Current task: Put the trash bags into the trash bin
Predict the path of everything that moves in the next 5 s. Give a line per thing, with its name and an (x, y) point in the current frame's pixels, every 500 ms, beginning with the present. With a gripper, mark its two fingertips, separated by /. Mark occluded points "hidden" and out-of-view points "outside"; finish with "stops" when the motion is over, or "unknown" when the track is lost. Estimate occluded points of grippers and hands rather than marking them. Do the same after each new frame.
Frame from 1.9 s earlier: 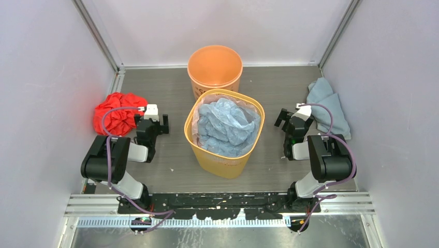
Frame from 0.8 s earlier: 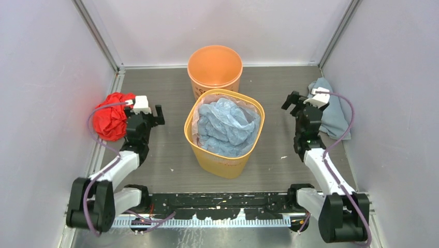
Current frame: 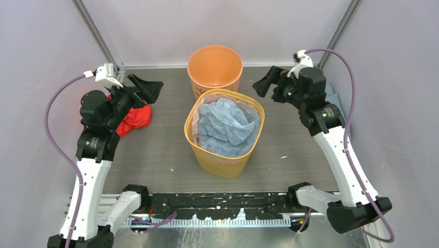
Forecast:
light blue plastic trash bag: (228, 123) (228, 123) (227, 124) (227, 124) (225, 122) (222, 122) (237, 110) (268, 93) (278, 94) (282, 97) (291, 99)
yellow lined bin: (224, 133) (224, 133) (224, 133) (224, 133) (224, 133) (224, 133) (224, 133) (224, 133) (224, 133) (216, 126) (202, 112)
robot's left gripper: (145, 86)/(162, 82) (159, 86)/(175, 82) (162, 103)/(176, 101) (165, 110)/(179, 108) (169, 101)/(183, 103) (174, 99)/(184, 103) (179, 101)/(187, 111) (174, 120)/(185, 125) (183, 122)/(197, 125) (189, 120)/(191, 121) (172, 101)/(173, 101)
robot's right gripper: (255, 85)/(273, 89) (225, 106)/(244, 99) (219, 111)/(237, 101) (222, 115)/(224, 113) (230, 101)/(230, 101) (224, 110)/(224, 110) (229, 98)/(229, 98) (302, 77)/(302, 77) (285, 83)/(285, 83) (295, 88)/(295, 88) (301, 90)/(301, 90)

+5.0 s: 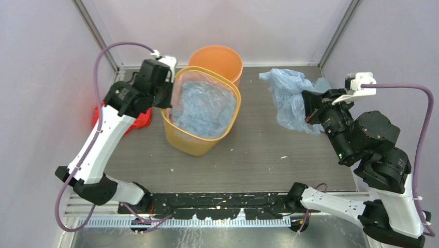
light blue plastic trash bag: (292, 99) (293, 99) (287, 99) (280, 101) (273, 103) (270, 105) (275, 107) (277, 111) (275, 114) (275, 115) (277, 112)
yellow lined bin: (201, 110) (161, 93) (154, 70) (153, 62) (152, 58) stops
orange round bin: (215, 79) (215, 79) (215, 79) (215, 79) (215, 79) (215, 79) (215, 79) (215, 79) (215, 79) (216, 81) (218, 90)
robot's left gripper: (168, 99)/(169, 100) (127, 90)/(128, 90) (123, 69)/(124, 69) (128, 55)/(129, 55) (117, 46)/(126, 41) (135, 38)/(146, 34) (172, 64)/(185, 62) (182, 73)/(194, 72) (184, 72)/(197, 71) (189, 72)/(193, 72) (191, 83)/(195, 82)
robot's right gripper: (301, 90)/(301, 90) (303, 89)/(303, 89) (297, 89)/(297, 89) (284, 91)/(284, 91) (273, 93)/(273, 93) (274, 95)/(274, 95) (283, 96)/(283, 96) (286, 100)/(286, 100) (282, 104)/(282, 104) (282, 105)/(282, 105) (285, 102)/(285, 102)

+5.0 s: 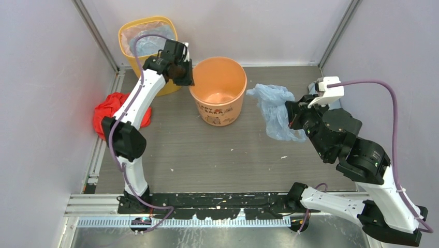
light blue plastic trash bag: (277, 112) (276, 110) (275, 108) (274, 106) (247, 115) (219, 124) (217, 125) (215, 110) (220, 101) (221, 102) (225, 103)
orange round bin: (218, 90) (224, 102) (230, 114) (236, 126) stops
robot's left gripper: (191, 85)/(194, 85) (200, 105)/(204, 106) (206, 119)/(215, 120) (190, 104)/(204, 106) (197, 106)/(204, 117) (191, 109)/(197, 125) (198, 115)/(198, 116) (192, 98)/(192, 98) (199, 93)/(199, 93) (202, 94)/(202, 94) (191, 94)/(191, 94)
robot's right gripper: (285, 101)/(285, 101) (286, 100)/(286, 100) (286, 99)/(286, 99) (283, 95)/(283, 95) (252, 99)/(252, 99) (224, 110)/(224, 110) (224, 112)/(227, 111) (246, 108)/(258, 103) (240, 116)/(251, 109) (235, 112)/(237, 111) (257, 106)/(257, 106)

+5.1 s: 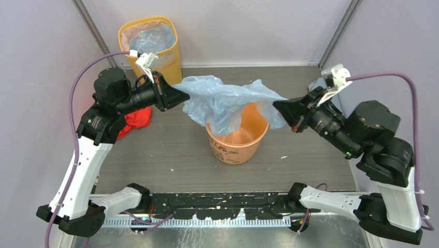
light blue plastic trash bag: (226, 103) (225, 105) (225, 108) (225, 107) (224, 102) (222, 99) (224, 105) (226, 102) (225, 90) (218, 83) (215, 87)
robot's left gripper: (188, 95)/(189, 95) (186, 97)/(186, 98) (186, 96)/(187, 96) (193, 94)/(193, 94) (194, 89)/(195, 89) (197, 86)/(197, 86) (199, 88)/(199, 88) (188, 91)/(191, 94) (181, 91)/(186, 95) (187, 90)/(190, 93) (188, 89)/(188, 89)
robot's right gripper: (272, 100)/(272, 100) (279, 95)/(279, 95) (274, 99)/(291, 89) (263, 99)/(280, 87) (266, 92)/(285, 81) (233, 98)/(249, 80) (213, 102)/(227, 82) (222, 90)/(222, 90) (232, 76)/(232, 76) (222, 72)/(222, 72) (216, 77)/(216, 77)

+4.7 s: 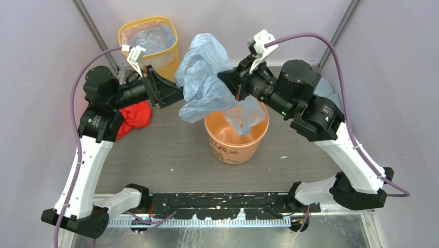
light blue plastic trash bag: (215, 84) (215, 90) (236, 104) (245, 95) (224, 87) (220, 79) (218, 79) (211, 83) (209, 85) (215, 86) (220, 88)
robot's left gripper: (186, 89)/(189, 92) (187, 86)/(187, 86) (180, 81)/(180, 81) (178, 79)/(178, 79) (177, 84)/(178, 88) (177, 90)/(181, 92) (178, 87)/(182, 89) (180, 81)/(183, 83) (182, 82)/(182, 82) (182, 86)/(182, 86) (175, 88)/(175, 88)
robot's right gripper: (218, 73)/(218, 73) (219, 82)/(219, 82) (249, 88)/(249, 88) (252, 83)/(252, 83) (229, 72)/(229, 72) (225, 65)/(225, 65) (222, 66)/(222, 66) (213, 71)/(213, 71) (211, 72)/(211, 72) (228, 69)/(228, 69) (246, 67)/(246, 67)

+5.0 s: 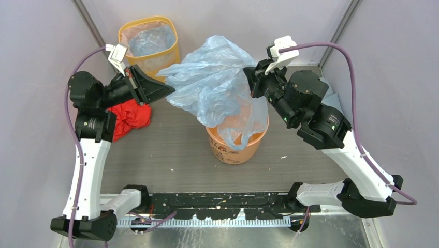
light blue plastic trash bag: (220, 88) (217, 88) (226, 81) (204, 59) (188, 54) (182, 58) (183, 75) (187, 91) (192, 107) (200, 124) (204, 109)
robot's left gripper: (174, 88)/(174, 88) (166, 83)/(166, 83) (165, 75)/(164, 77) (164, 81)/(165, 83) (162, 81)/(166, 82) (163, 79)/(169, 80) (177, 83)/(182, 83) (179, 83)/(179, 83) (173, 103)/(173, 103) (179, 124)/(178, 124) (177, 118)/(177, 118)
robot's right gripper: (247, 67)/(247, 67) (249, 71)/(249, 71) (244, 61)/(244, 61) (226, 41)/(226, 41) (213, 37)/(213, 37) (203, 42)/(203, 42) (193, 60)/(193, 60) (208, 67)/(211, 66) (258, 72)/(264, 70) (218, 101)/(228, 89) (246, 74)/(263, 67)

